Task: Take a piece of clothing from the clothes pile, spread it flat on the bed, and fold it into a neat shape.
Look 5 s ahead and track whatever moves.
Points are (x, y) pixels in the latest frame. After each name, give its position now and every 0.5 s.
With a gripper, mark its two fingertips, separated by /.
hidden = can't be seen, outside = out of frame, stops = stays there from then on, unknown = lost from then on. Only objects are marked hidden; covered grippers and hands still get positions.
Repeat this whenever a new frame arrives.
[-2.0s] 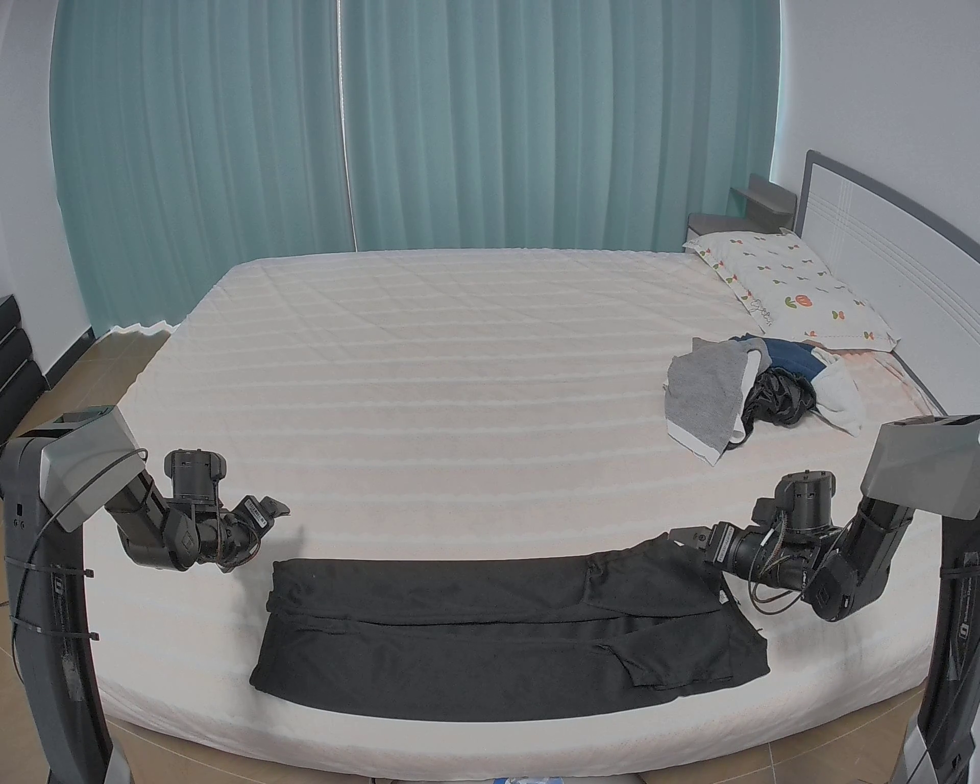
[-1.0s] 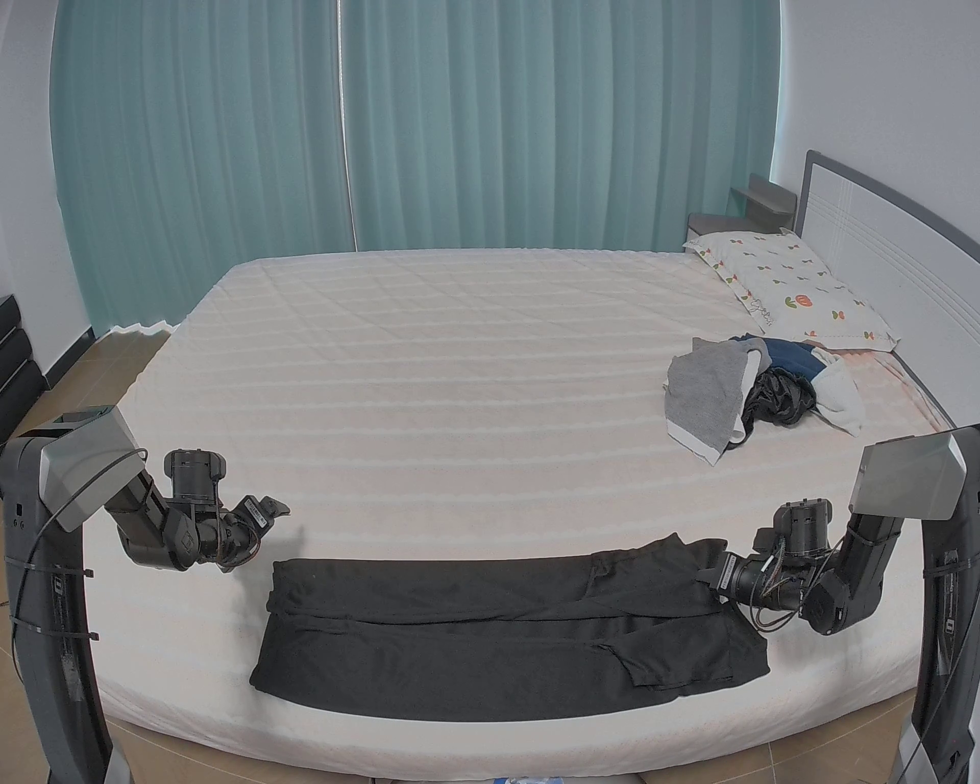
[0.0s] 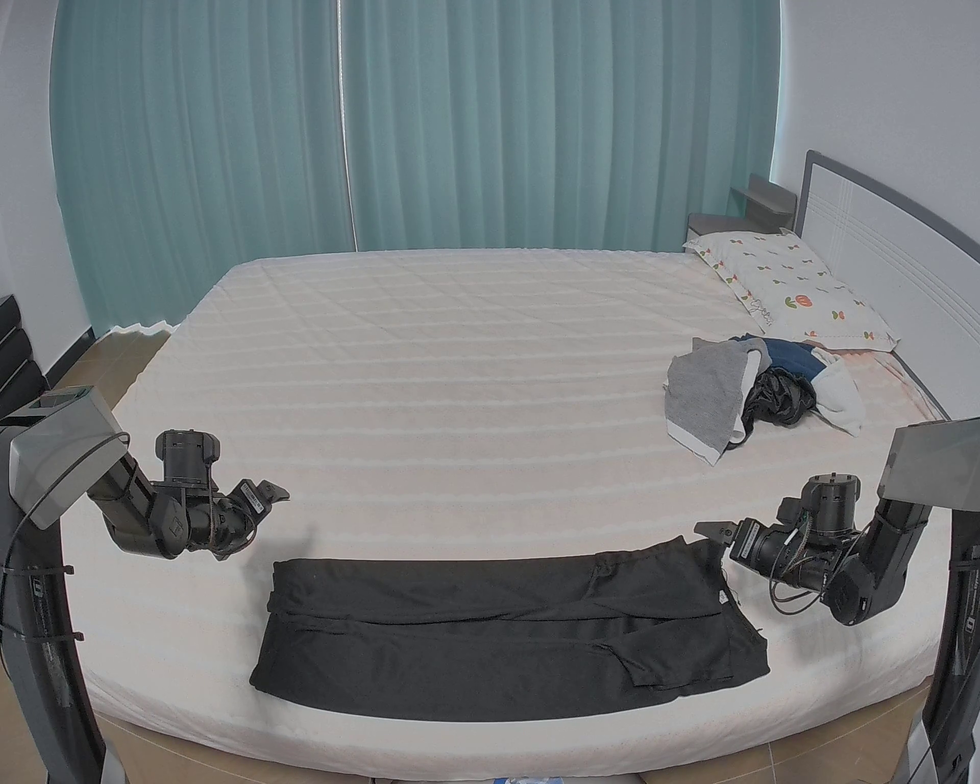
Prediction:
black trousers: (518, 632) (516, 625) (513, 597) (511, 583) stops
robot's left gripper: (247, 537)/(287, 496) (251, 591)/(290, 546) (248, 602)/(289, 560) (258, 611)/(302, 579) (260, 613)/(262, 611) (248, 622)/(267, 611) (236, 630)/(287, 600) (212, 623)/(265, 595) (253, 635)/(306, 604) (266, 630)/(269, 629) (254, 639)/(280, 626)
robot's right gripper: (699, 523)/(739, 546) (702, 542)/(738, 571) (703, 560)/(735, 595) (700, 567)/(733, 600) (696, 570)/(731, 604) (687, 576)/(724, 608) (686, 578)/(723, 609) (685, 579)/(722, 611) (680, 584)/(718, 614) (671, 583)/(710, 615) (650, 587)/(691, 617)

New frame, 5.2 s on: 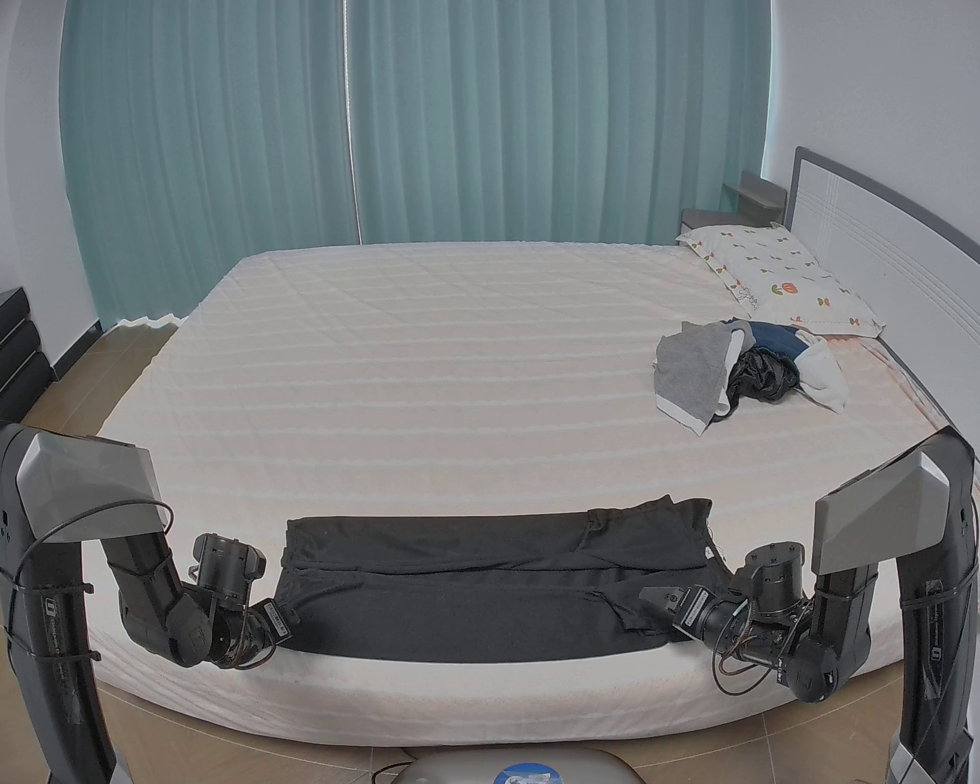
black trousers: (511, 583) (511, 583) (511, 583) (511, 590) (512, 599) (513, 606) (514, 614) (514, 617) (514, 617) (513, 608) (513, 598)
robot's left gripper: (240, 645)/(295, 618) (236, 641)/(291, 613) (232, 631)/(287, 603) (227, 605)/(279, 573) (244, 587)/(292, 549) (265, 585)/(321, 570) (271, 593)/(327, 585) (290, 594)/(315, 592) (296, 596)/(300, 595) (297, 593)/(302, 593) (301, 577)/(305, 576)
robot's right gripper: (647, 587)/(688, 617) (671, 614)/(673, 616) (665, 616)/(684, 627) (687, 561)/(726, 595) (714, 529)/(747, 568) (704, 544)/(738, 581) (697, 554)/(732, 590) (697, 554)/(732, 591) (701, 550)/(736, 587) (702, 548)/(736, 585) (708, 541)/(741, 579)

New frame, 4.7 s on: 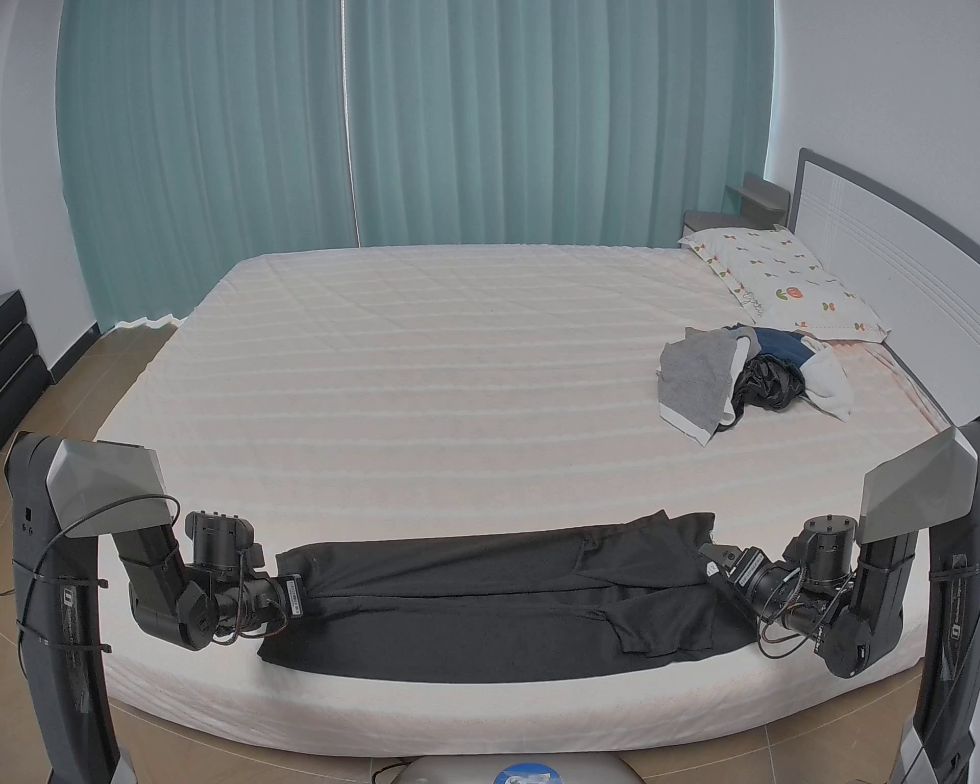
black trousers: (513, 602) (513, 596) (508, 596) (479, 596) (454, 598) (433, 601) (412, 604) (407, 597) (427, 590) (460, 584) (494, 579)
robot's left gripper: (297, 590)/(302, 590) (309, 572)/(314, 571) (322, 570)/(327, 569) (332, 568)/(337, 567) (396, 556)/(402, 554) (458, 547)/(464, 545) (443, 567)/(508, 535) (392, 577)/(457, 531) (335, 593)/(384, 535) (306, 583)/(343, 519) (284, 579)/(318, 516)
robot's right gripper: (706, 545)/(740, 582) (708, 540)/(742, 578) (710, 539)/(743, 577) (710, 540)/(743, 578) (709, 541)/(742, 579) (708, 542)/(742, 579) (706, 545)/(740, 582) (705, 547)/(739, 585) (701, 552)/(735, 588) (698, 556)/(734, 591) (681, 554)/(723, 585)

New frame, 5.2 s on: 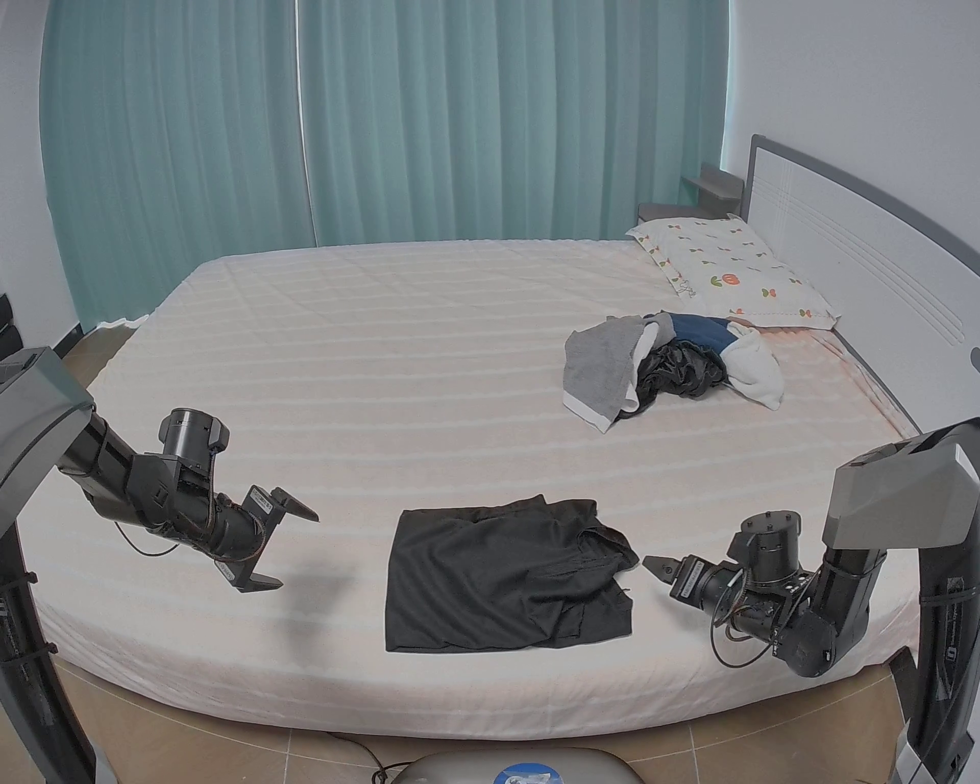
black trousers: (507, 577) (574, 576) (586, 583) (586, 583) (586, 583) (593, 583) (594, 586) (597, 605) stops
robot's right gripper: (650, 555)/(701, 578) (597, 550)/(662, 558) (600, 580)/(669, 572) (639, 599)/(707, 583) (696, 607)/(760, 594) (721, 600)/(779, 590) (697, 542)/(750, 548) (654, 522)/(702, 543) (644, 531)/(692, 554) (637, 542)/(687, 565) (673, 540)/(676, 541)

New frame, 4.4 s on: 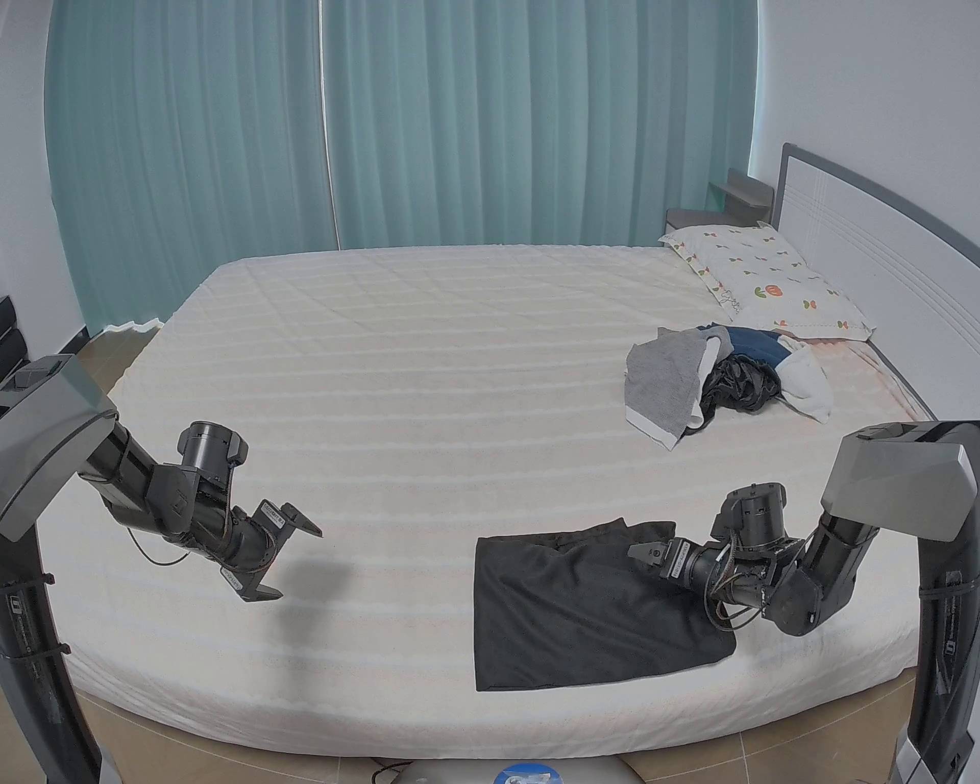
black trousers: (597, 606) (598, 606) (599, 605) (599, 604) (600, 603) (599, 592) (598, 580) (598, 571) (599, 571) (601, 573) (604, 586)
robot's right gripper: (636, 544)/(686, 566) (669, 540)/(676, 543) (696, 519)/(699, 521) (712, 505)/(714, 507) (712, 505)/(719, 512) (696, 495)/(732, 530) (701, 568)/(741, 590) (706, 586)/(726, 595) (723, 601)/(725, 602) (712, 582)/(748, 599) (703, 511)/(736, 544)

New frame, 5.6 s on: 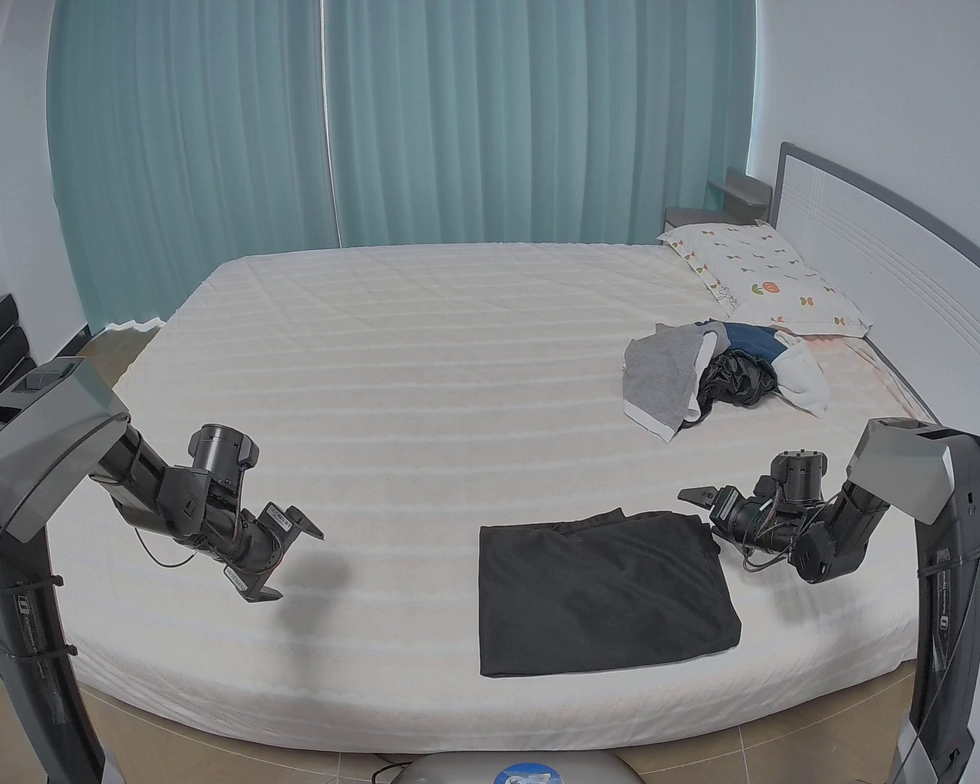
robot's right gripper: (685, 490)/(716, 524) (703, 509)/(705, 511) (714, 504)/(716, 506) (721, 503)/(722, 505) (721, 504)/(726, 510) (685, 481)/(715, 516) (694, 502)/(698, 507) (711, 501)/(713, 503) (716, 504)/(717, 506) (699, 500)/(729, 536) (700, 547)/(734, 572)

